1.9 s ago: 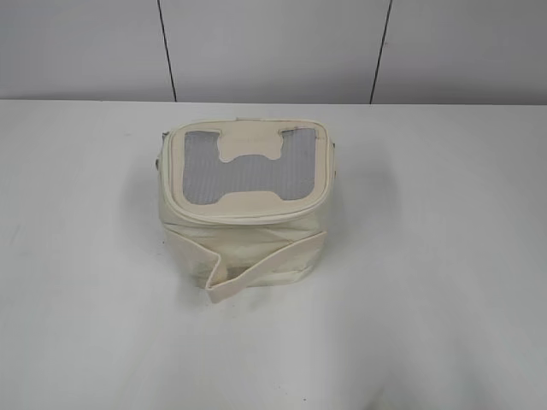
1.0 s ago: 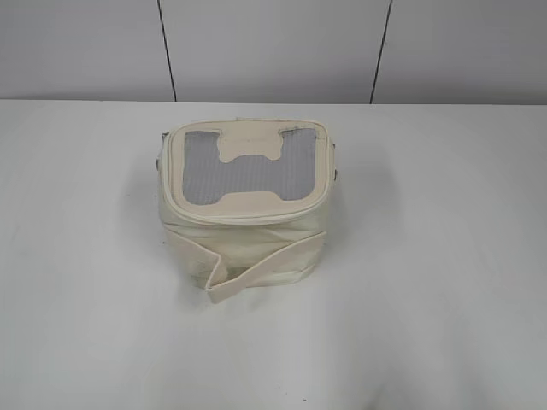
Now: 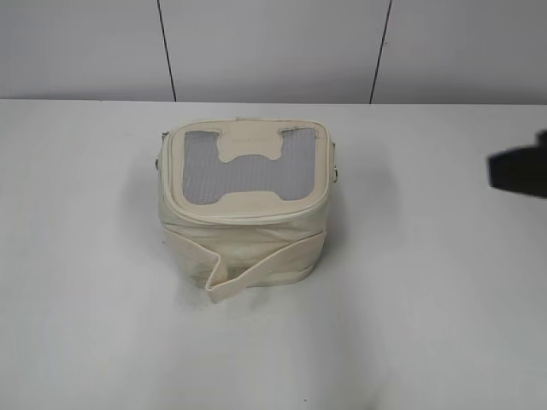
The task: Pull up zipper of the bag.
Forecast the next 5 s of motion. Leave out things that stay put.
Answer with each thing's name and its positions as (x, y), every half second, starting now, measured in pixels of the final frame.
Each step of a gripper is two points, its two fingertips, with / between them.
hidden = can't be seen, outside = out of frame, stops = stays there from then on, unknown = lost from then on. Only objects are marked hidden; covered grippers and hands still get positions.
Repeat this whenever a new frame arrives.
metal ring zipper pull: (160, 152) (160, 152) (159, 152) (157, 149) (156, 148) (156, 148) (156, 148) (156, 147) (156, 147) (152, 155) (137, 169)
robot's left gripper: outside outside outside outside (68, 62)/(76, 59) (111, 144)/(121, 158) (144, 144)/(155, 163) (151, 153)/(162, 170) (163, 151)/(164, 152) (145, 169)/(145, 169) (121, 189)/(121, 189)
robot's right gripper: (488, 160)/(526, 138) (265, 77)/(281, 71) (202, 130)/(216, 122) (208, 137)/(210, 136) (208, 136)/(210, 135) (208, 136)/(210, 136) (208, 136)/(210, 136) (208, 136)/(210, 136) (208, 136)/(210, 136) (209, 137)/(210, 136) (202, 137)/(204, 137)

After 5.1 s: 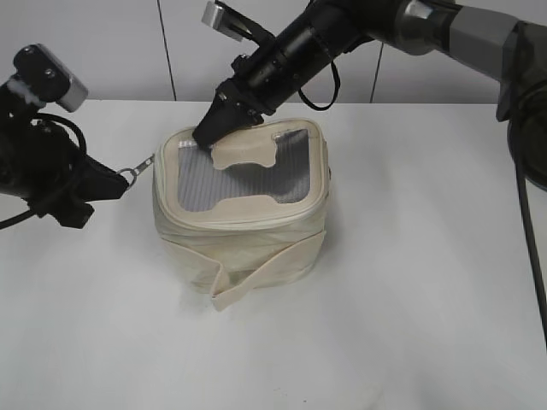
metal ring zipper pull: (135, 172) (191, 207) (227, 234) (232, 243) (234, 241) (235, 241) (240, 239) (248, 234) (254, 231) stops
robot's left gripper: (121, 192)/(121, 192) (154, 234)/(154, 234) (247, 246)/(248, 249) (128, 195)/(148, 213) (222, 84)/(233, 94) (288, 113)/(296, 126) (291, 138)/(292, 139) (292, 132)/(294, 134) stops
robot's right gripper: (202, 137)/(204, 137) (214, 129)/(217, 130) (219, 127)/(223, 128) (285, 69)/(302, 73) (364, 125)/(382, 127) (362, 174)/(382, 174) (350, 187)/(368, 184) (343, 182)/(361, 177) (330, 183)/(348, 175) (319, 184)/(337, 175) (315, 174)/(319, 172)

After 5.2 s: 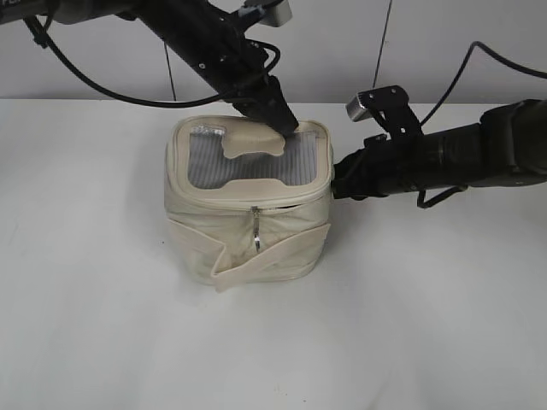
metal ring zipper pull: (256, 230) (258, 232) (255, 232) (242, 229) stops
metal ring zipper pull: hidden (343, 185) (323, 213) (252, 222) (253, 226) stops
robot's left gripper: (291, 132)/(292, 133) (291, 132)/(292, 133) (292, 130)/(293, 131) (291, 130)/(293, 131) (270, 88)/(283, 90) (164, 59)/(180, 61) outside outside stops
robot's right gripper: (320, 181)/(320, 180) (348, 202)/(348, 202) (325, 256)/(325, 255) (213, 245)/(215, 244) (245, 294)/(283, 274) (399, 245)/(442, 239) outside outside stops

